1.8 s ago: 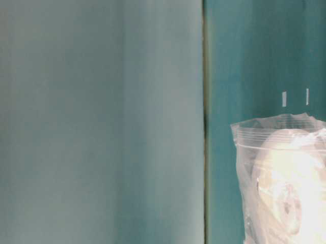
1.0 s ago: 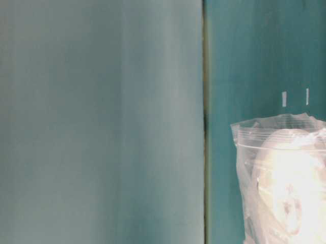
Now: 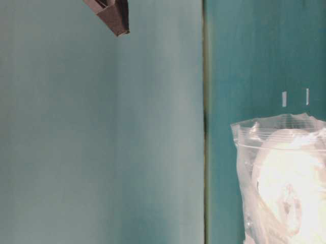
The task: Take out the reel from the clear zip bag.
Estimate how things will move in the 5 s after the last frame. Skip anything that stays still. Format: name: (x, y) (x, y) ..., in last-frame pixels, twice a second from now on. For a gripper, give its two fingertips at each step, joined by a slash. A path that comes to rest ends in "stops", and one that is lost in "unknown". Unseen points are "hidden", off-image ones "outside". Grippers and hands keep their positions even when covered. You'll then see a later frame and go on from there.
black robot gripper: outside outside outside outside outside outside (239, 106)/(256, 83) (269, 133)/(283, 107) (269, 146)/(285, 118) (270, 156)/(286, 128) (272, 153)/(284, 132)

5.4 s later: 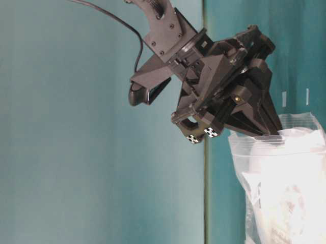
white plastic reel: (290, 203) (293, 168) (293, 125) (293, 106) (293, 86) (292, 64) (292, 47) (291, 30) (290, 20) stops
black robot gripper: (278, 138)/(282, 133) (282, 103)/(285, 98) (286, 62)/(288, 57) (287, 44)/(289, 38) (286, 24)/(288, 20) (286, 3)/(288, 0) outside outside outside outside outside

